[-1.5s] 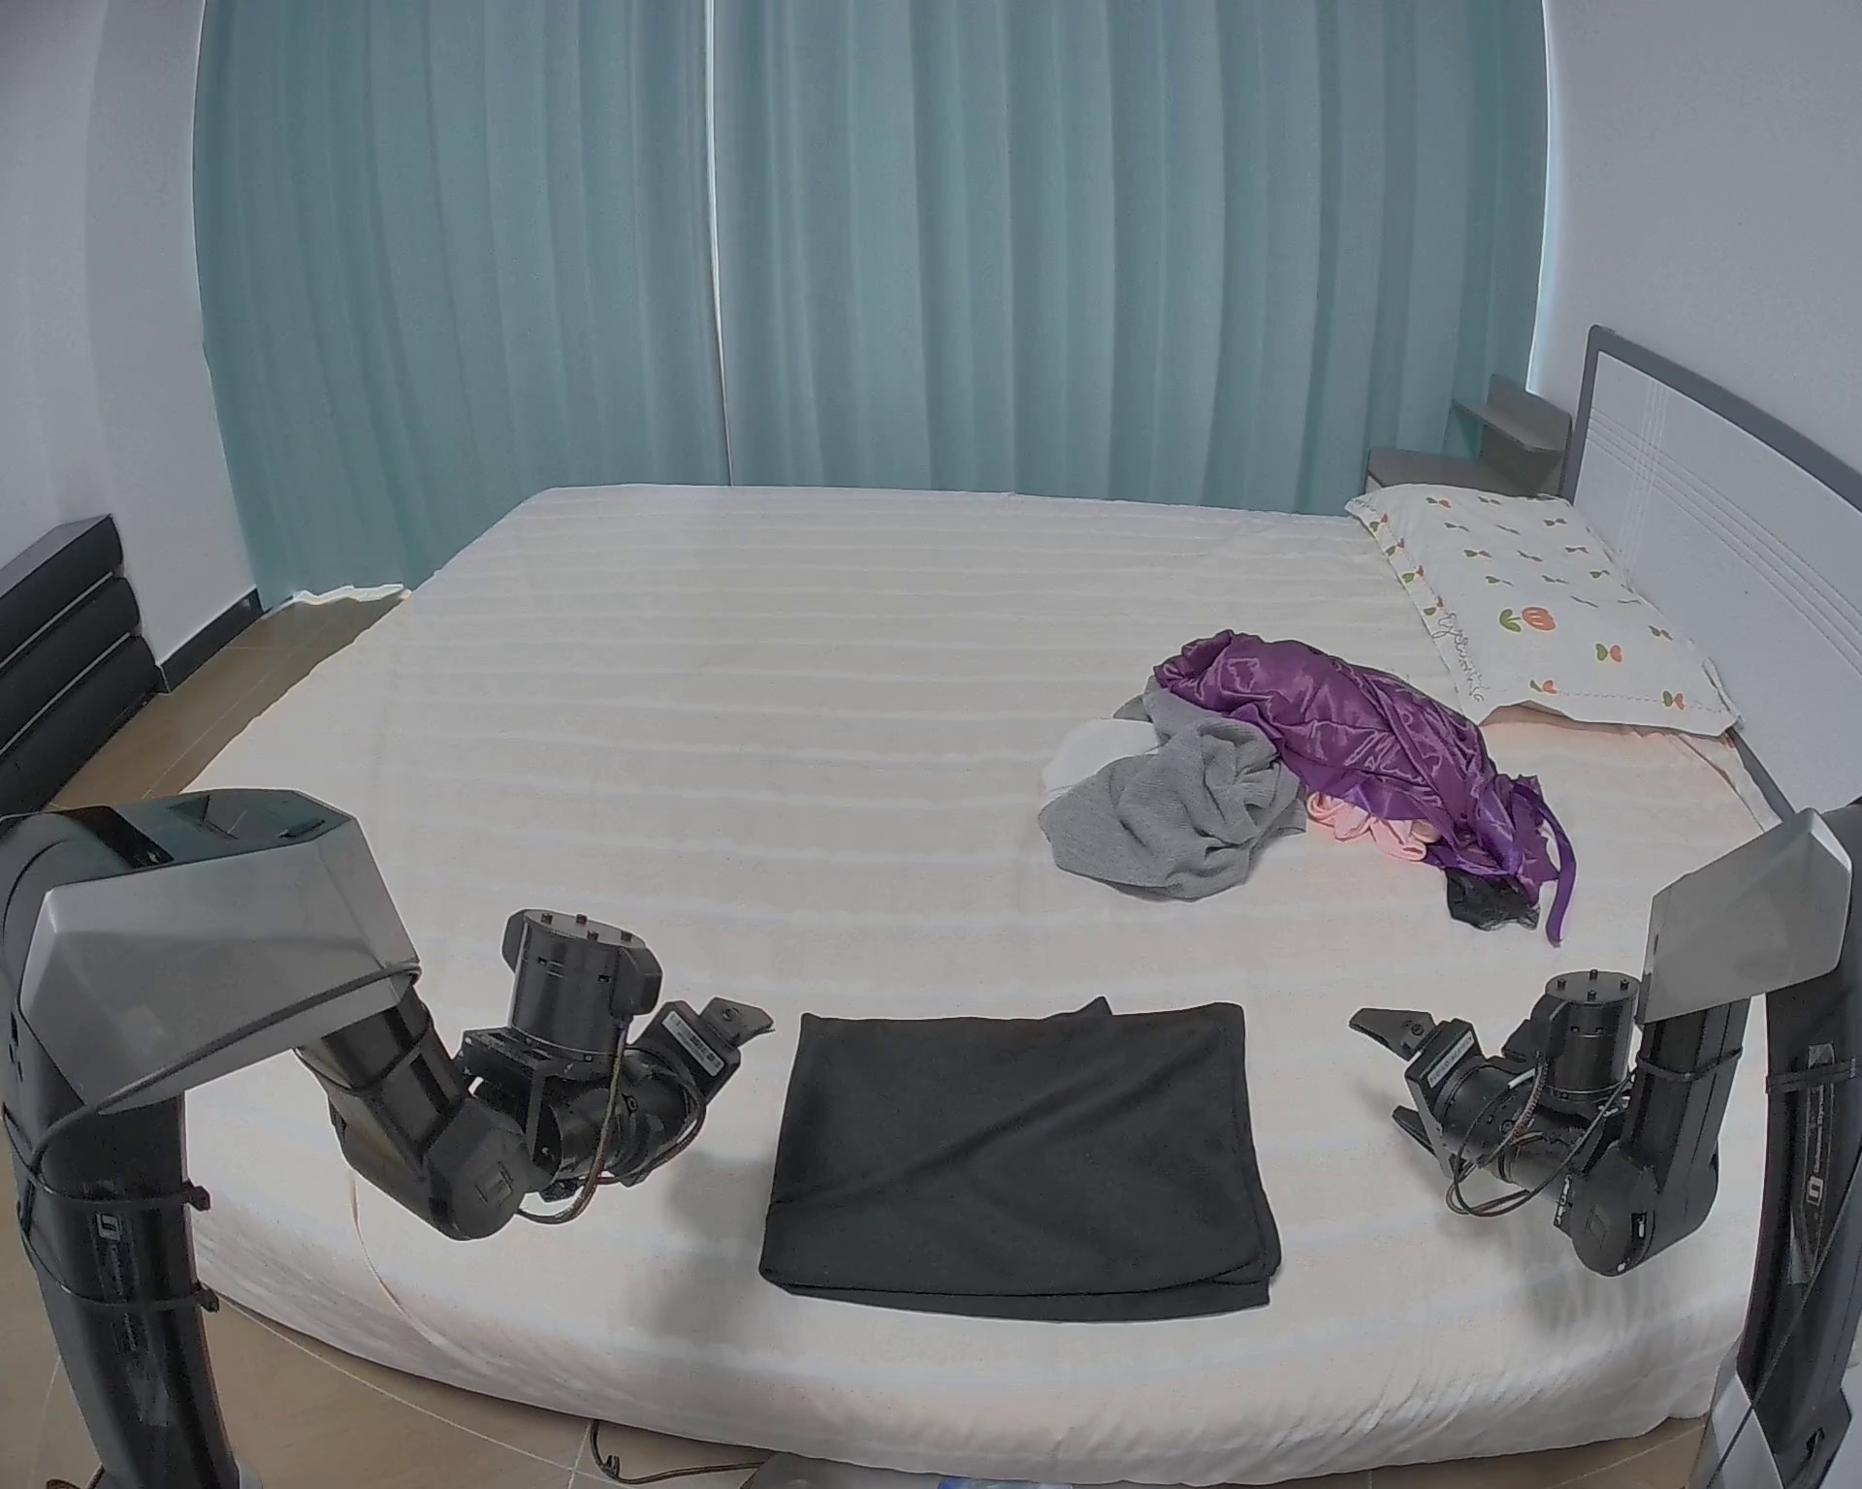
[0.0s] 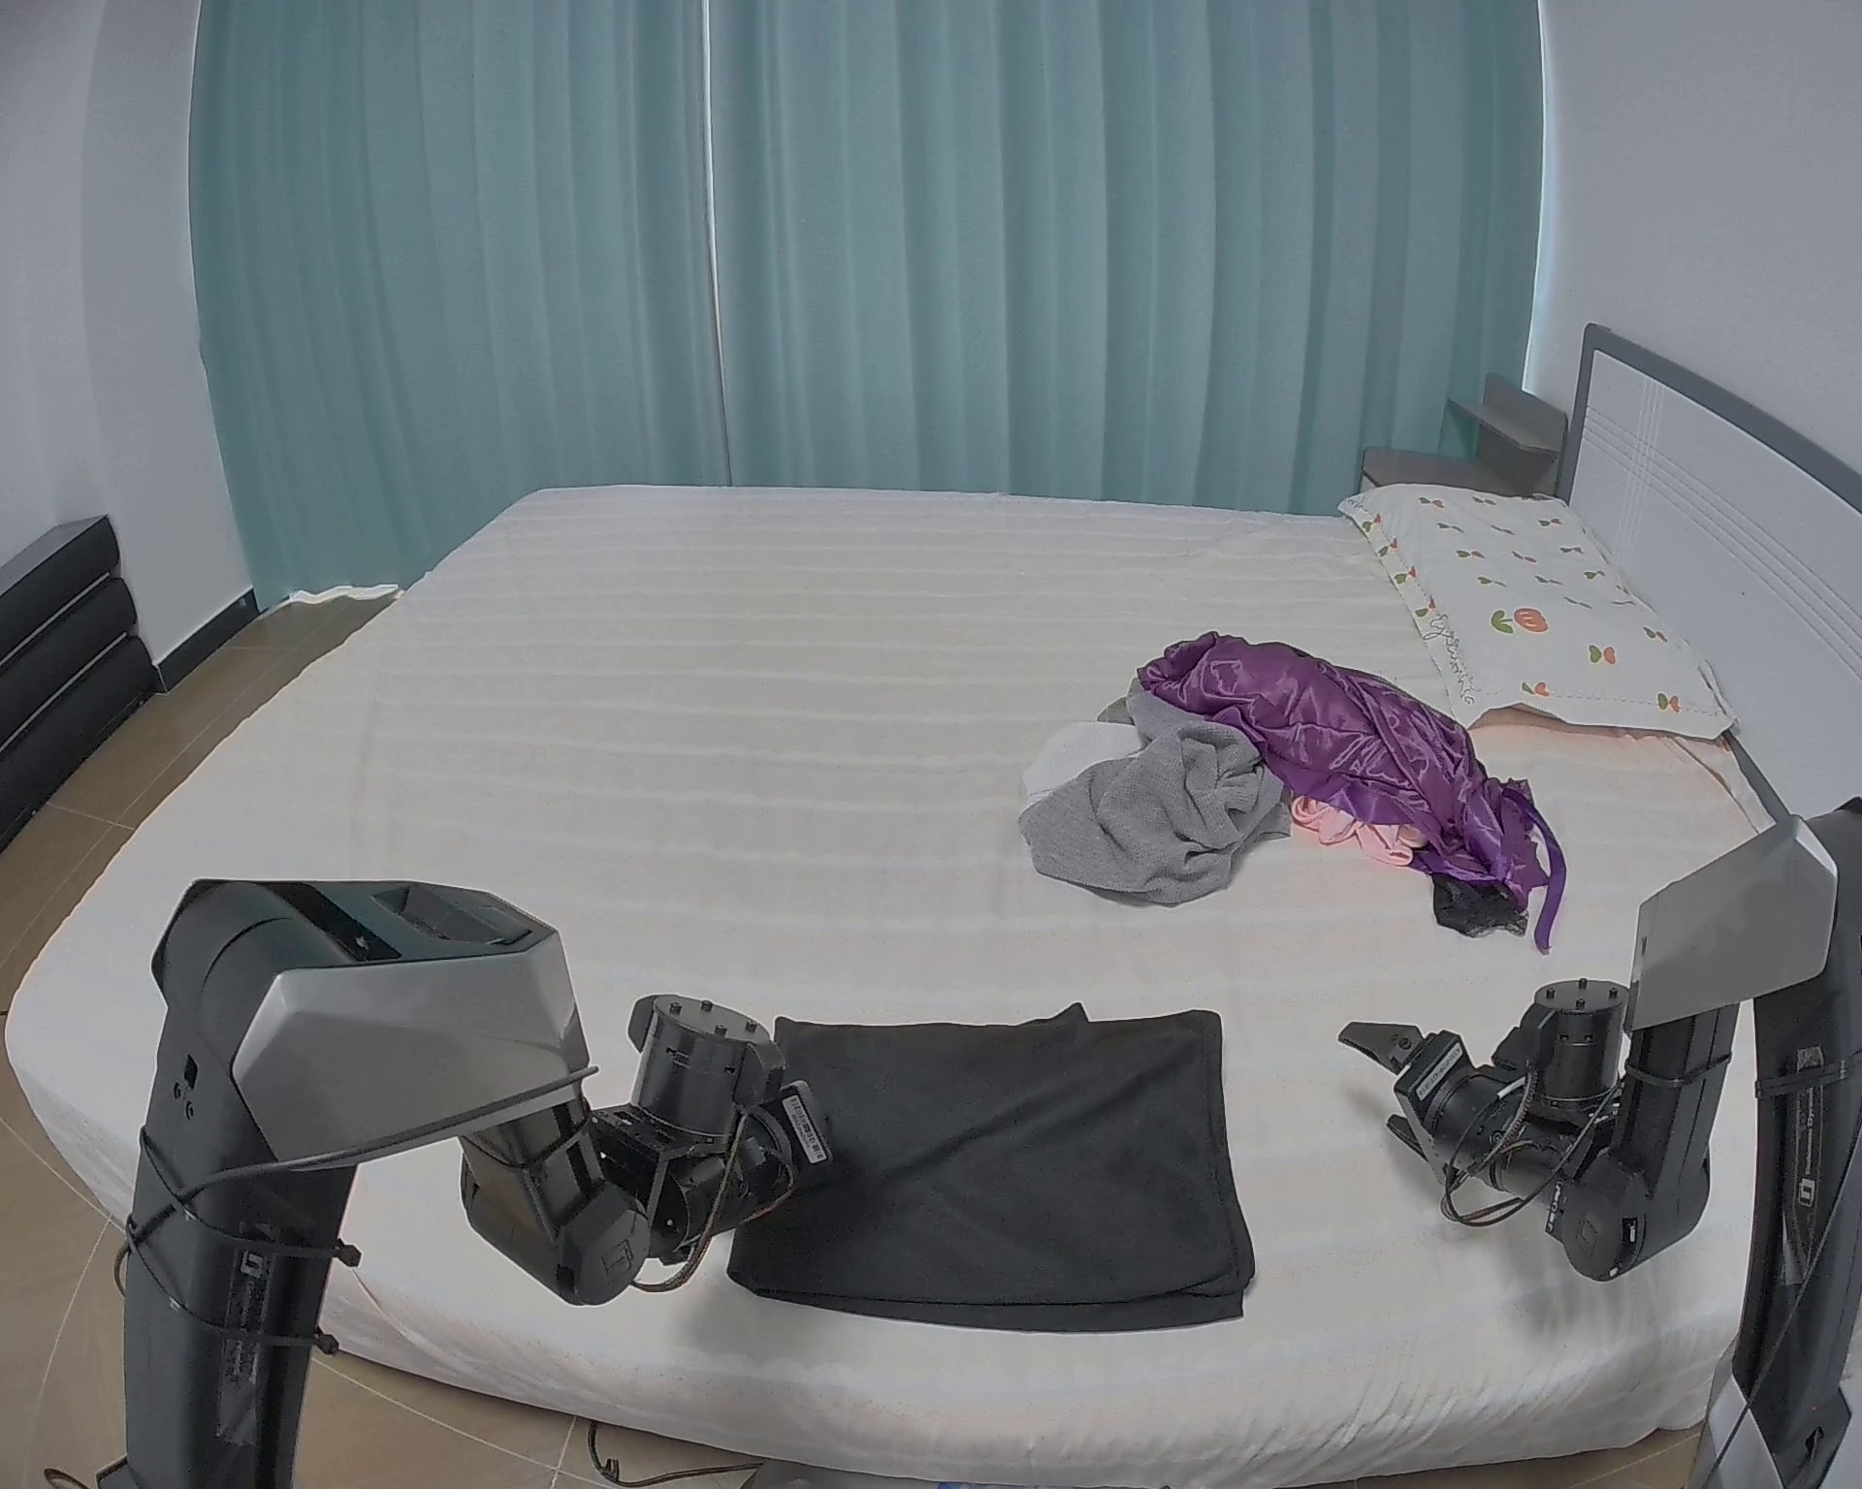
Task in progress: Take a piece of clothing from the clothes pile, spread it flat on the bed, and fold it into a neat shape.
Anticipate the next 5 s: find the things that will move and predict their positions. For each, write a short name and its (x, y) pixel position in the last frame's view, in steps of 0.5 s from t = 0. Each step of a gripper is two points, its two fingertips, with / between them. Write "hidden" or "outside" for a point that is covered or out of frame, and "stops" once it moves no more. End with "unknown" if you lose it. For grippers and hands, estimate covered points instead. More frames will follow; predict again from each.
black folded garment: (992, 1169) (989, 1169) (983, 1169) (978, 1169) (985, 1171) (972, 1169) (949, 1163) (940, 1157) stops
robot's left gripper: (773, 1122)/(811, 1106) (785, 1115)/(792, 1112) (765, 1107)/(772, 1104) (756, 1114)/(763, 1110) (747, 1112)/(754, 1108) (730, 1104)/(737, 1100) (710, 1087)/(717, 1082) (699, 1079)/(706, 1074) (697, 1074)/(703, 1069) (653, 1107)/(741, 1036) (628, 1085)/(700, 990)

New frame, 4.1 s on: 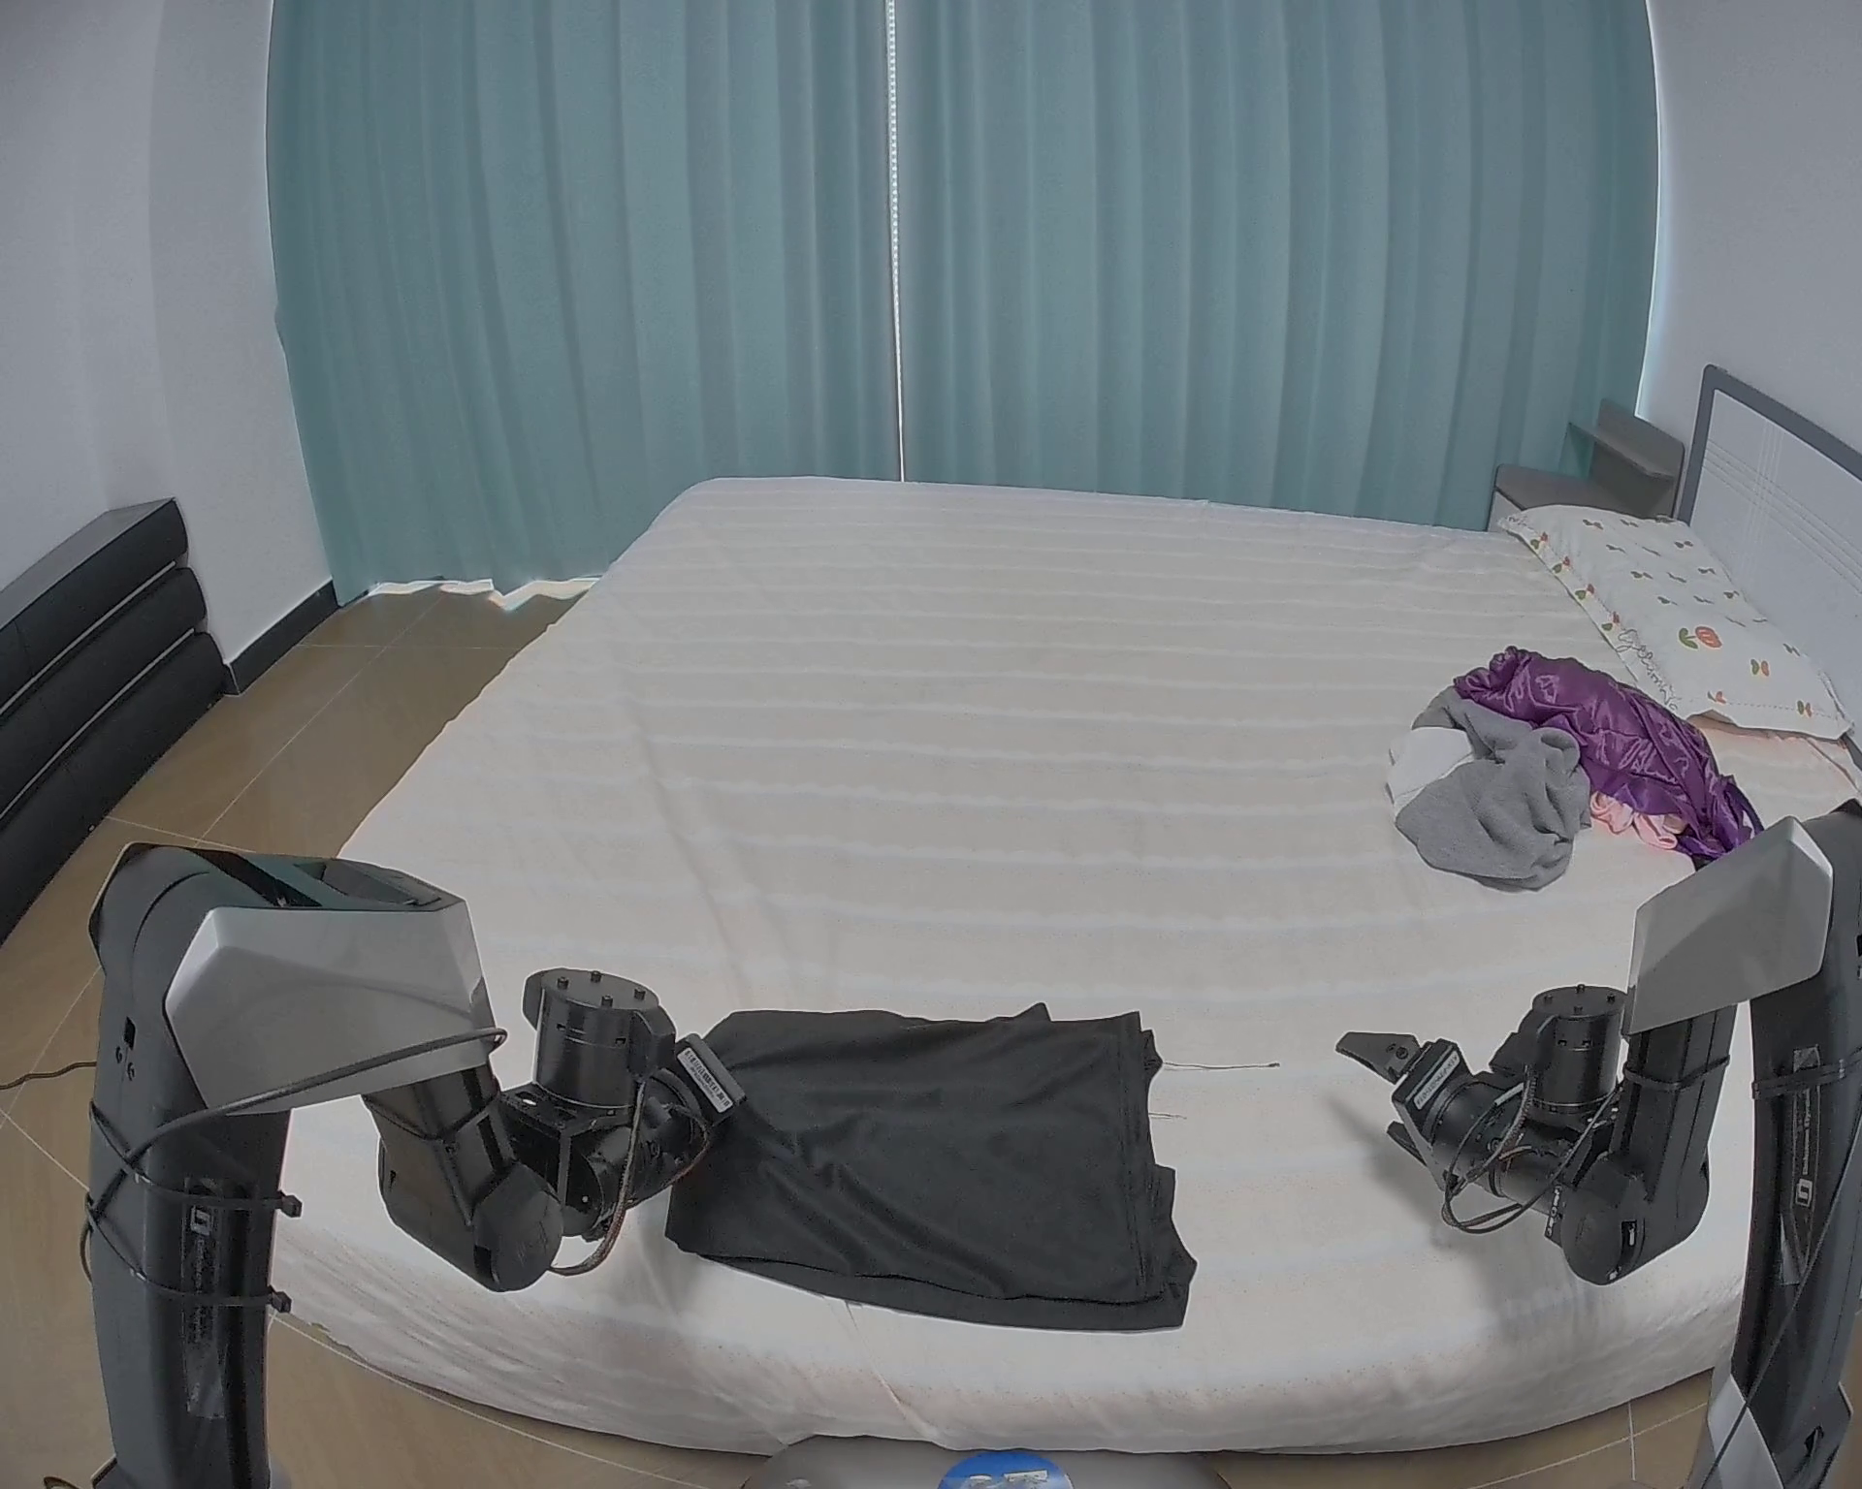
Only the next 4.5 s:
robot's left gripper: (699, 1075)/(706, 1070) (649, 1106)/(741, 1030) (612, 1074)/(682, 978) (490, 915)/(581, 820) (334, 803)/(442, 708) (90, 806)/(202, 741) outside outside/(31, 1147) (76, 1220)/(211, 1303) (96, 1242)/(228, 1319)
robot's right gripper: (1346, 1045)/(1394, 1128) (1346, 1045)/(1394, 1128) (1379, 1027)/(1422, 1114) (1506, 890)/(1563, 965) (1674, 867)/(1735, 908) (1738, 1142)/(1815, 1082) (1839, 1171)/outside (1742, 1258)/(1845, 1183) stops

